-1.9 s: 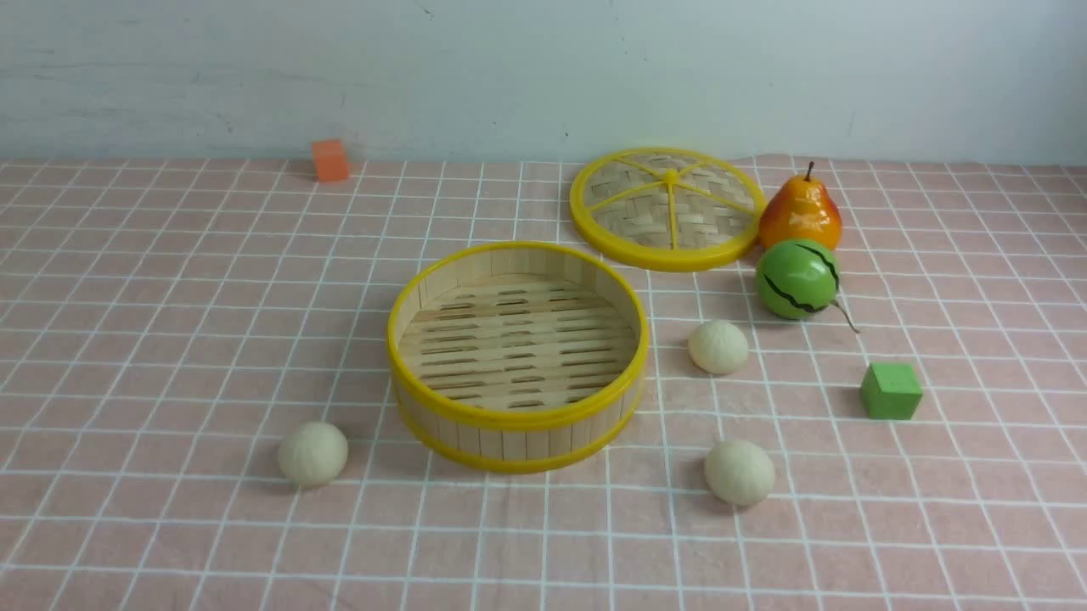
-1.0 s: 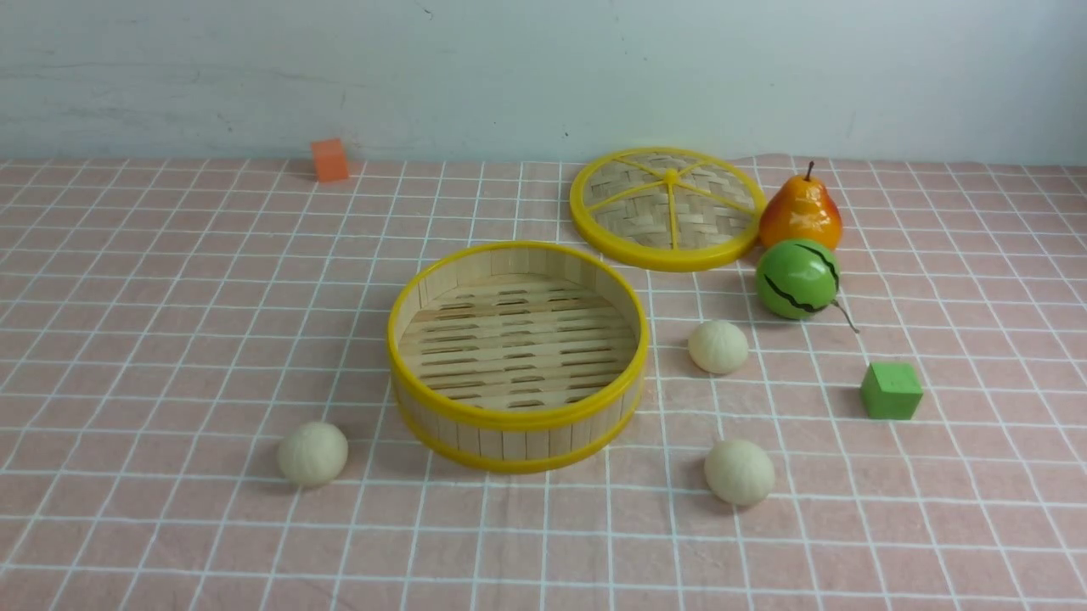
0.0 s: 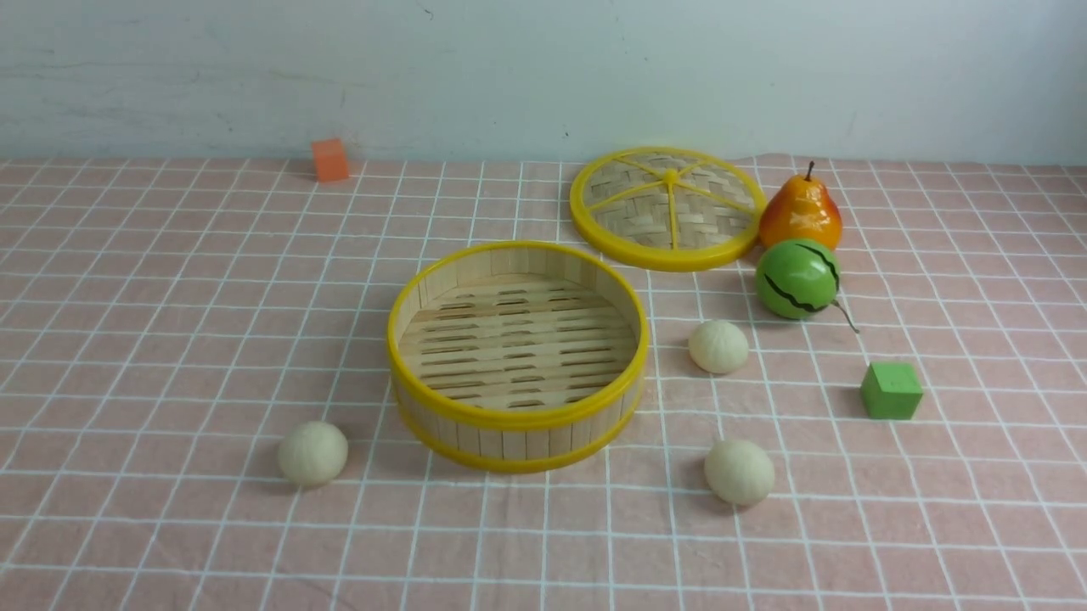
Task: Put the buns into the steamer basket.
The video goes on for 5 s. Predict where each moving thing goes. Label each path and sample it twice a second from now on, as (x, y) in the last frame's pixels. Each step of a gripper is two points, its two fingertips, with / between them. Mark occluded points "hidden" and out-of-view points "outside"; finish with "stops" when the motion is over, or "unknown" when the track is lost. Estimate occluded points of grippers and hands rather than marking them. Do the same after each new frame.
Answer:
white bun: (313, 453) (313, 453) (313, 453) (313, 457) (326, 372) (402, 294) (443, 354) stops
white bun: (739, 472) (739, 472) (739, 472) (739, 472) (739, 472) (739, 472) (739, 472) (739, 472) (740, 473) (719, 414) (621, 367)
robot's left gripper: outside outside (286, 421)/(286, 421) (285, 428)/(340, 433) (315, 425)/(317, 426) (414, 300)/(416, 300) (431, 349)/(471, 355) (373, 222)/(445, 226) (99, 412)/(150, 428) outside (21, 584)/(65, 584)
robot's right gripper: outside outside (930, 470)/(931, 470) (914, 485)/(916, 484) (908, 487)/(912, 486) (896, 479)/(902, 478) (895, 487)/(902, 485) (859, 487)/(889, 476) (710, 487)/(769, 460) (739, 468)/(745, 465) (550, 276)/(553, 273)

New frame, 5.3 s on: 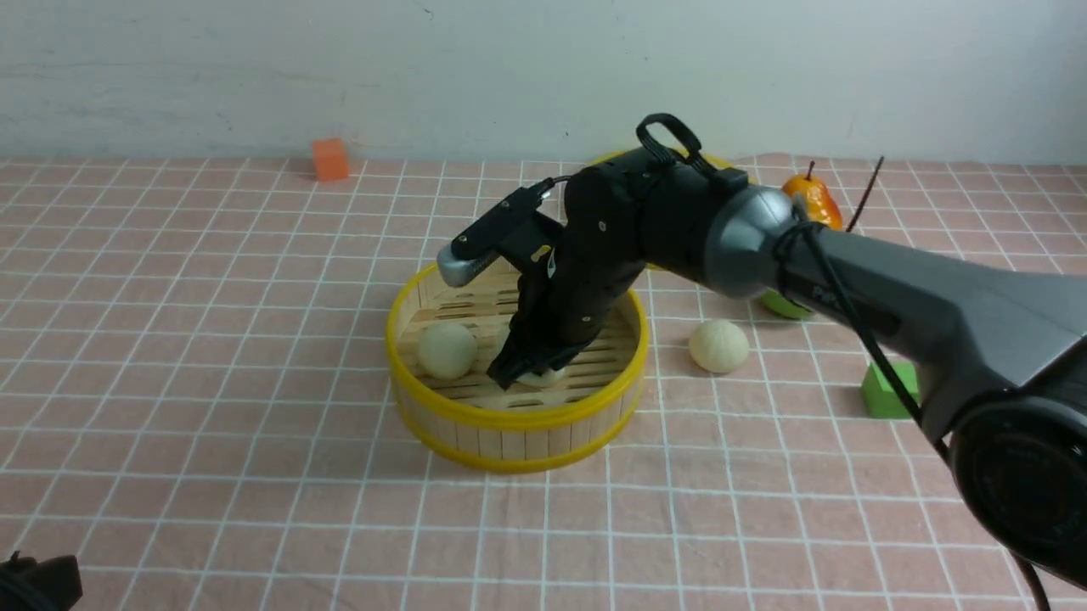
white bun: (718, 346) (718, 346) (718, 346) (681, 312) (601, 276) (579, 312) (579, 309) (577, 319) stops
robot's left gripper: (30, 581)/(68, 581) (47, 568)/(47, 568) (39, 563)/(39, 563) (42, 559)/(42, 559) (43, 558)/(43, 558) (43, 558)/(44, 559) (41, 559)/(45, 559) (41, 559)/(47, 559) (3, 528)/(9, 529) outside outside
robot's right gripper: (530, 361)/(538, 353) (534, 248)/(589, 207) (694, 327)/(746, 311) (715, 335)/(719, 333) (563, 297)/(566, 294) (564, 325)/(591, 298) (559, 328)/(592, 299) (553, 316)/(608, 279) (638, 128)/(655, 120) outside (1058, 444)/(1060, 443)

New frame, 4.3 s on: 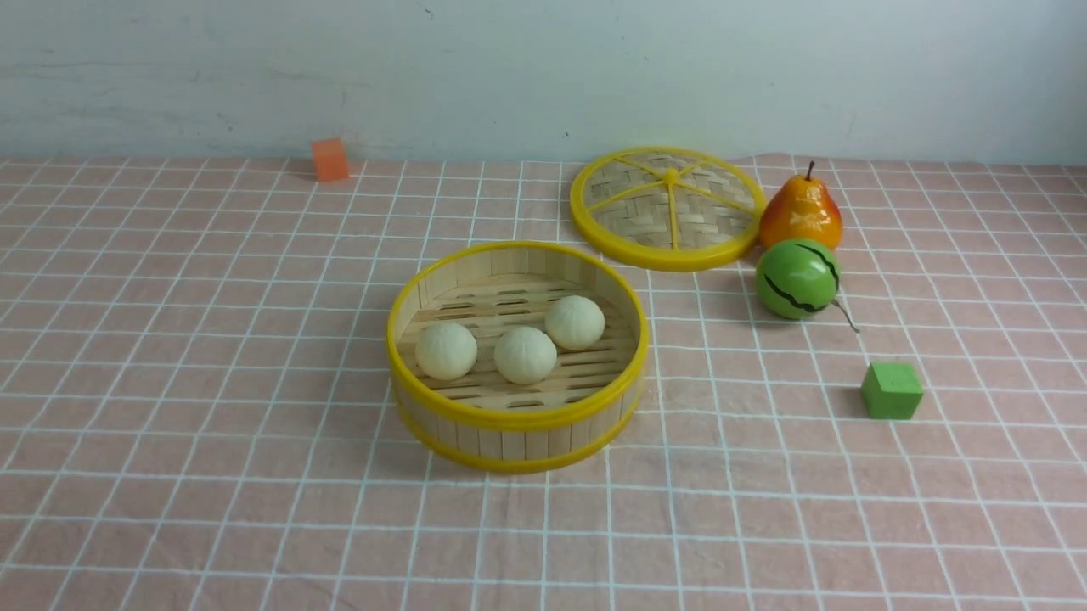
robot's right gripper: outside (1076, 215)/(1079, 213) (1082, 525)/(1085, 524) outside outside outside stops

